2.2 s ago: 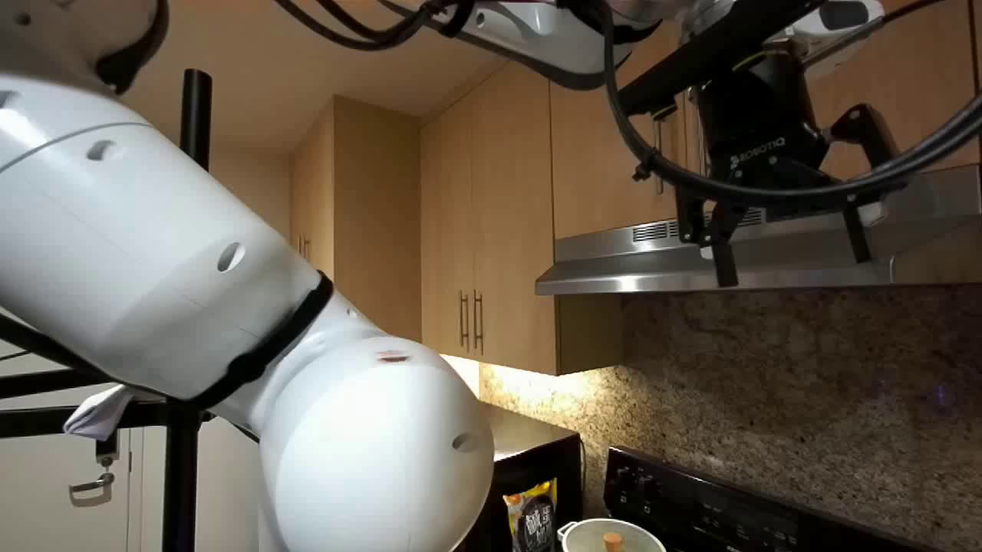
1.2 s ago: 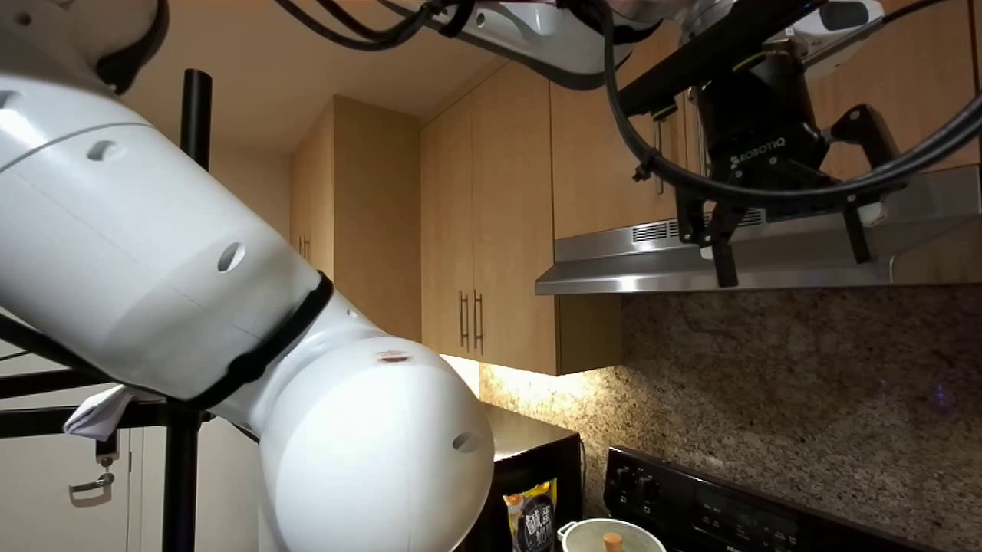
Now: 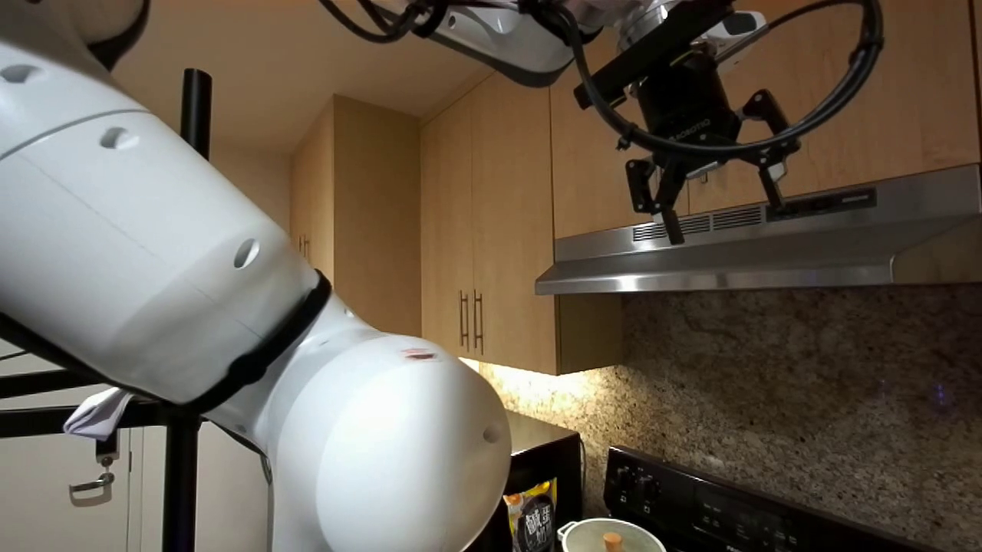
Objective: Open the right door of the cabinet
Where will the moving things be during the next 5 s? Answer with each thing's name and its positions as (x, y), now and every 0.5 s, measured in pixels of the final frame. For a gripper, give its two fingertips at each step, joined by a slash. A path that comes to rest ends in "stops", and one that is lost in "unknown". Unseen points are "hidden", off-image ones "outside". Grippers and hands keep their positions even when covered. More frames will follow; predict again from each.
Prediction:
gripper: (778, 212)/(685, 245) (747, 183)/(668, 219) (750, 183)/(670, 218) (736, 184)/(667, 218) (707, 189)/(655, 218) (709, 192)/(657, 220) (696, 185)/(648, 213) (693, 161)/(651, 190) (683, 117)/(645, 143) (685, 119)/(646, 144) (691, 126)/(653, 152)

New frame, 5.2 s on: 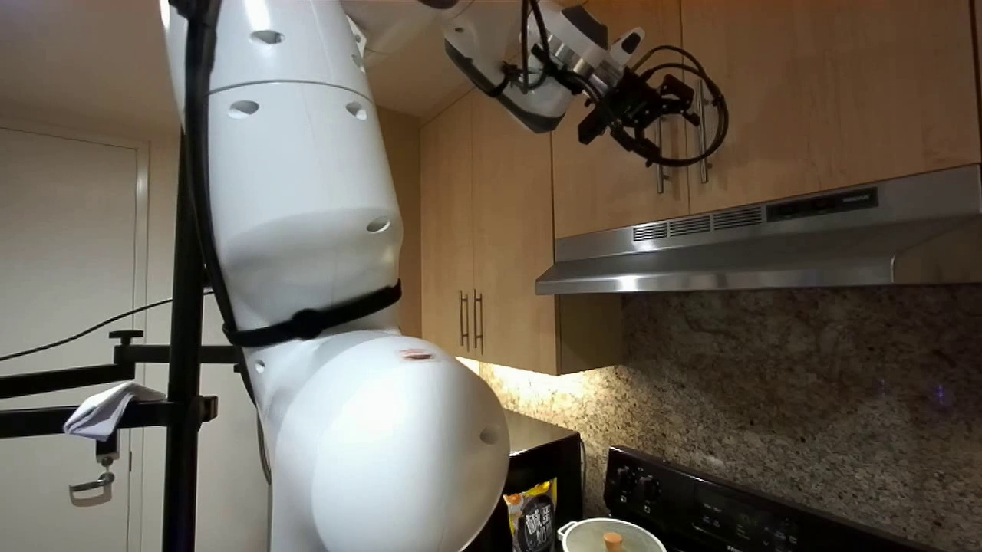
gripper: (698, 124)/(660, 151) (720, 112)/(684, 141) (726, 116)/(693, 146) (742, 110)/(712, 144) (750, 114)/(722, 147) (748, 103)/(722, 133) (749, 102)/(724, 130) (749, 102)/(723, 130) (749, 105)/(719, 129) (748, 104)/(716, 126) (745, 101)/(713, 122)

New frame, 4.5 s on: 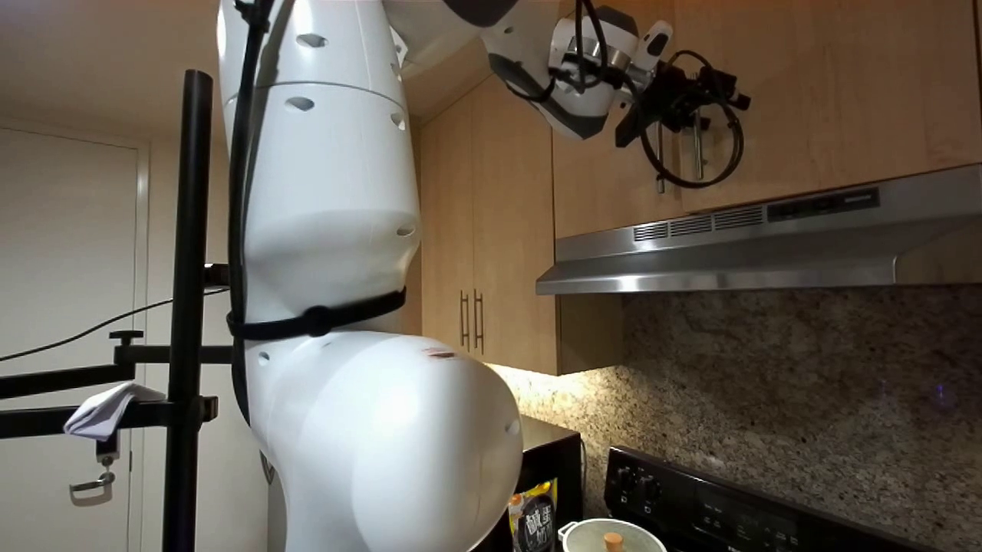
gripper: (747, 104)/(715, 126) (745, 100)/(713, 121) (738, 89)/(709, 113) (735, 84)/(706, 108) (732, 74)/(702, 99) (730, 63)/(700, 89) (733, 58)/(700, 82) (740, 64)/(701, 84) (744, 58)/(703, 81) (745, 54)/(702, 78) (734, 65)/(693, 87)

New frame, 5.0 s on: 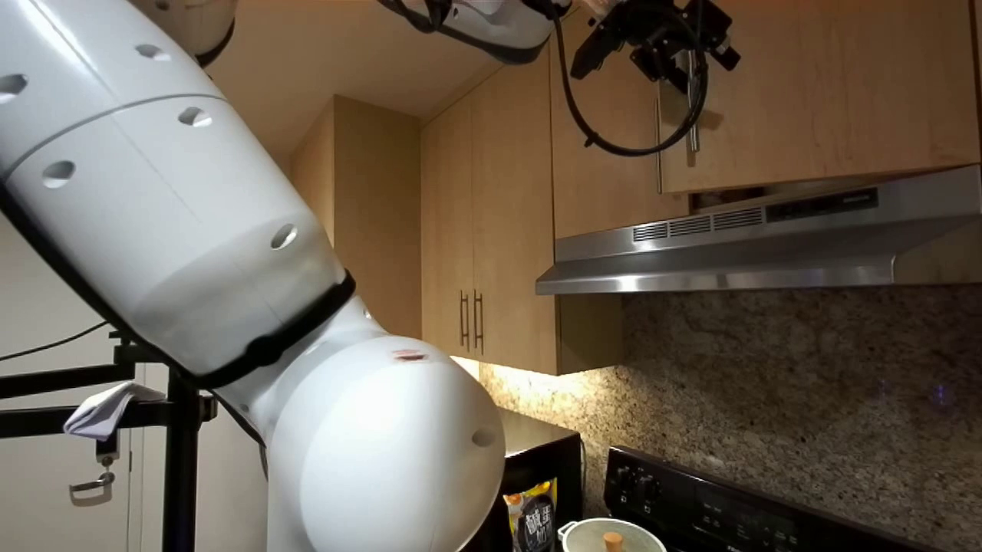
wooden cabinet door with metal handle: (818, 87) (818, 87) (818, 86) (819, 85) (821, 84) (825, 83) (832, 81) (840, 79) (850, 77) (863, 75) (873, 73)
gripper: (734, 65)/(693, 87) (735, 71)/(693, 92) (742, 66)/(697, 89) (759, 46)/(708, 77) (774, 33)/(715, 67) (795, 15)/(726, 55) outside/(740, 41) outside/(755, 29) outside/(782, 8) outside outside

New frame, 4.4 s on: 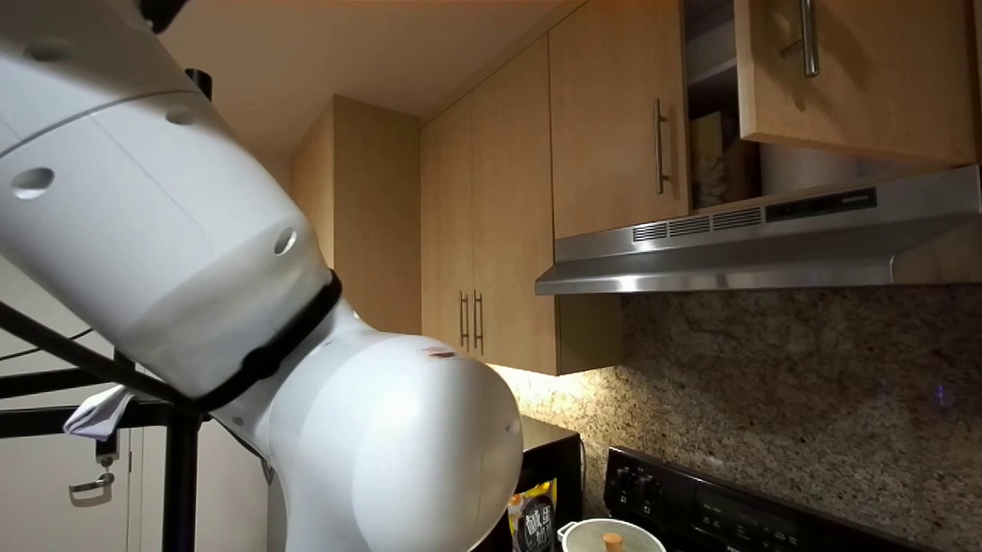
wooden cabinet door with metal handle: (861, 75) (871, 73) (882, 72) (886, 71) (882, 72) (882, 72) (884, 72) (884, 72) (886, 71) (891, 70) (926, 66)

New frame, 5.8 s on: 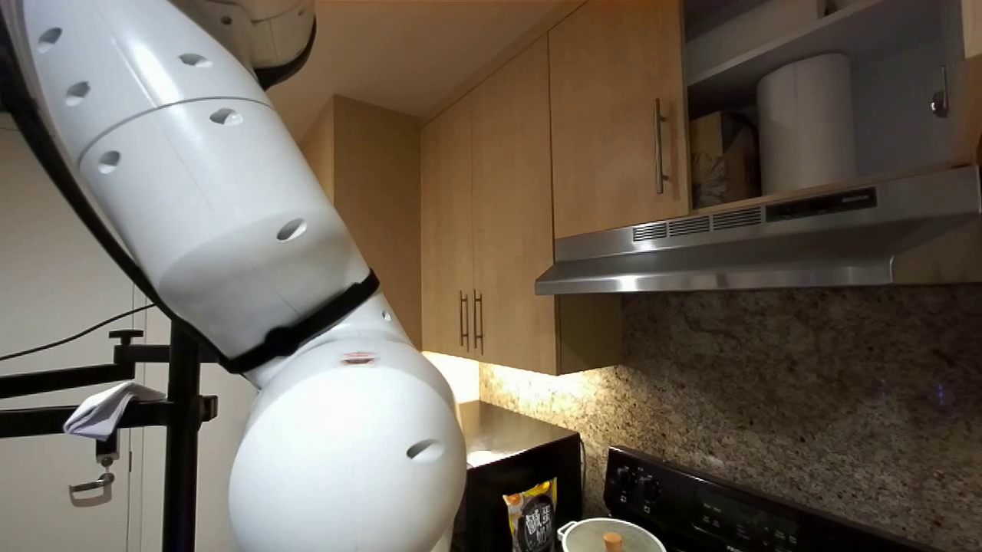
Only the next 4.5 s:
gripper: outside outside outside (700, 32)/(644, 78) (704, 105)/(639, 142) (713, 124)/(637, 160) (730, 119)/(646, 161) (730, 119)/(646, 161) (705, 176)/(627, 200) (670, 248)/(600, 253)

